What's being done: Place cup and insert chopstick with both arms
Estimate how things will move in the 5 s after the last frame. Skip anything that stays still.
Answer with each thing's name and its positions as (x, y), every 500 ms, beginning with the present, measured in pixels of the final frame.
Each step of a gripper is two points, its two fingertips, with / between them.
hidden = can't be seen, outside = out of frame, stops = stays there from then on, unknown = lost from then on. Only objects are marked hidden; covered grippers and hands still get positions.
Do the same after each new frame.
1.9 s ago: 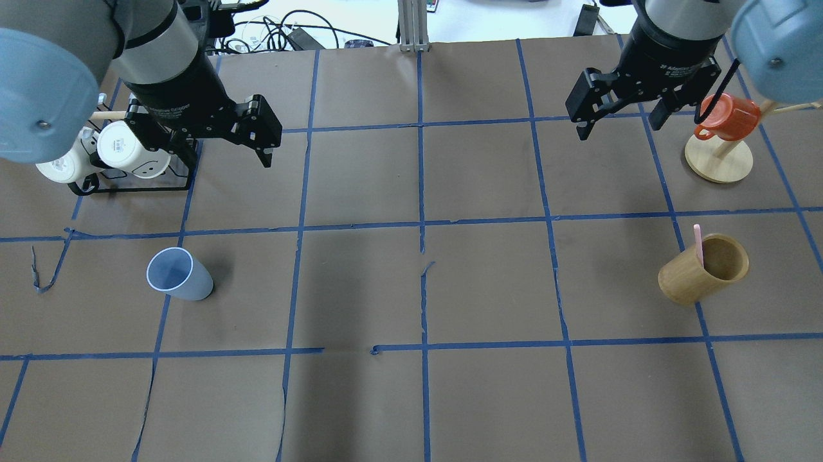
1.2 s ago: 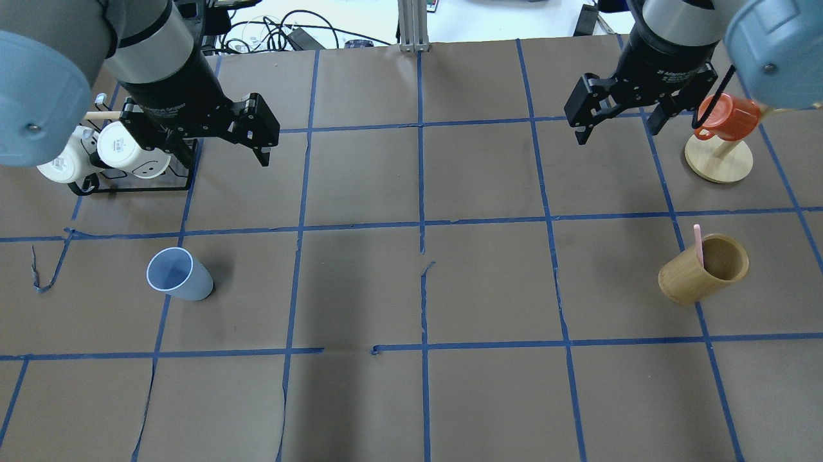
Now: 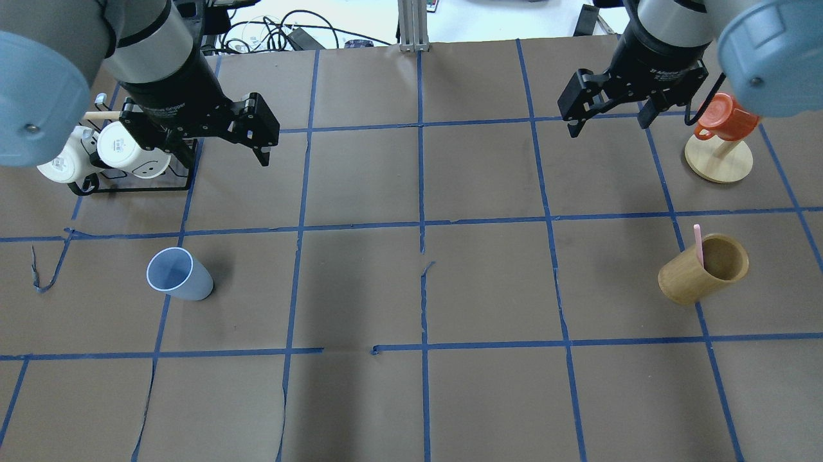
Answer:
light blue cup: (180, 275) (180, 275) (180, 275) (180, 275) (180, 275) (189, 265) (212, 242) (291, 232) (386, 239) (411, 256) (421, 261)
robot's left gripper: (194, 162)/(263, 159) (193, 164)/(262, 161) (195, 191)/(260, 189) (172, 242)/(226, 246) (171, 277)/(214, 283) (191, 279)/(199, 280) (210, 244)/(213, 244) (316, 208)/(318, 208) (407, 230)/(410, 230) (436, 257)/(438, 257) (405, 225)/(438, 220)

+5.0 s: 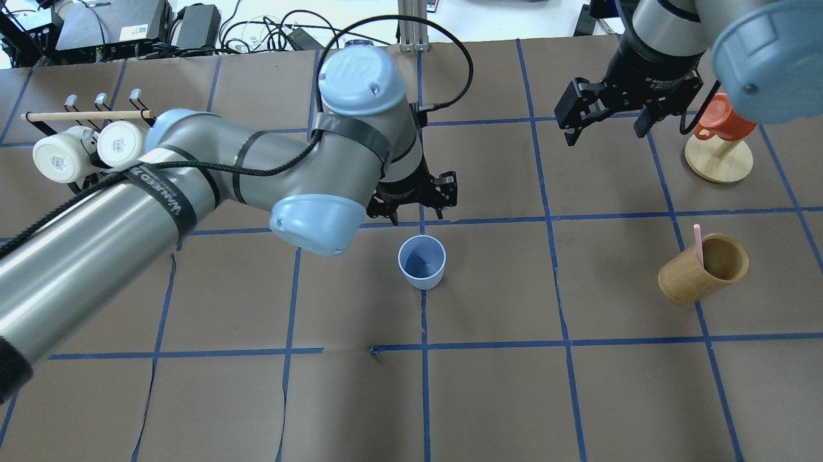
pink chopstick: (701, 259) (701, 259) (701, 259) (701, 259) (701, 259) (701, 259) (701, 259) (701, 259) (702, 259) (709, 258) (733, 230)
robot's left gripper: (397, 219)/(435, 213) (275, 163)/(336, 156) (212, 170)/(279, 164) (208, 170)/(276, 164) (209, 168)/(276, 162) stops
robot's right gripper: (572, 139)/(636, 132) (575, 138)/(639, 131) (603, 148)/(662, 126) (670, 188)/(707, 150) (699, 234)/(711, 186) (699, 244)/(703, 194) (696, 246)/(698, 205) (695, 239)/(696, 221) (696, 239)/(696, 231) (704, 232)/(704, 228) (735, 196)/(735, 191)

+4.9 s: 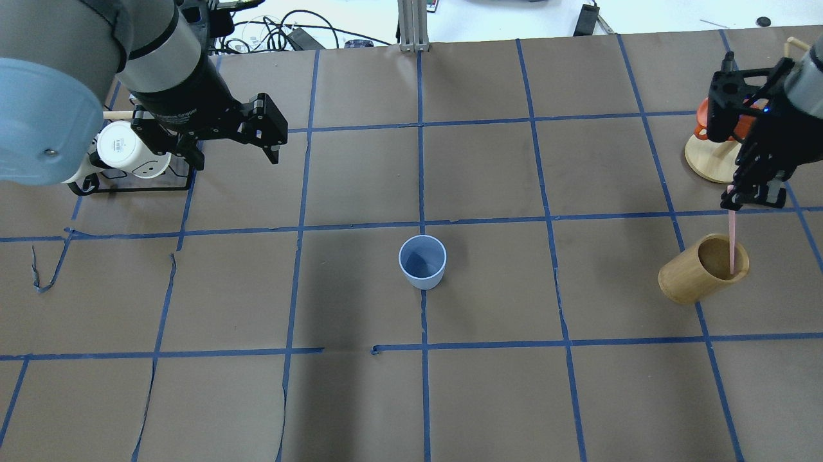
pink chopstick: (732, 239) (689, 205) (576, 194) (462, 212) (423, 213) (418, 220) (418, 230) (420, 240) (418, 245) (416, 242) (412, 232)
robot's right gripper: (727, 207)/(728, 202) (708, 151)/(710, 145) (575, 138)/(579, 134) (455, 169)/(460, 165) (414, 176)/(419, 172) (410, 183)/(415, 180) (410, 197)/(415, 194) (412, 209)/(417, 206) (409, 215)/(413, 212) (399, 215)/(421, 198) (413, 182)/(465, 155)

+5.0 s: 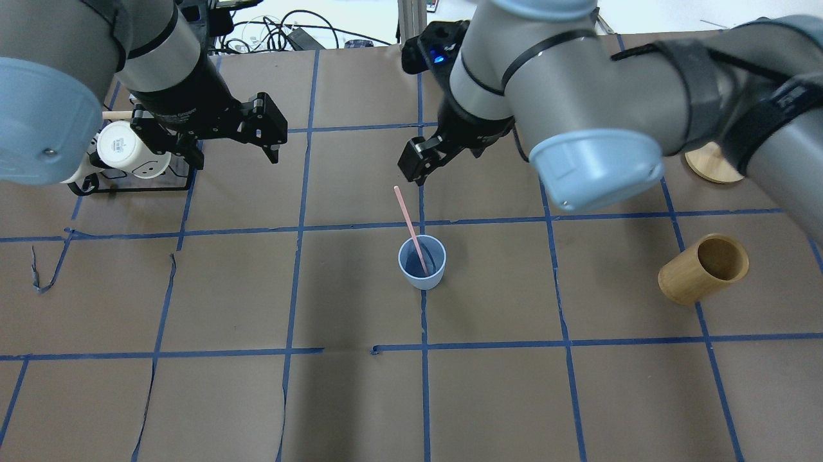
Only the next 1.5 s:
robot's right gripper: (421, 177)/(474, 152) (527, 135)/(587, 122) (553, 137)/(618, 128) (556, 139)/(622, 132)

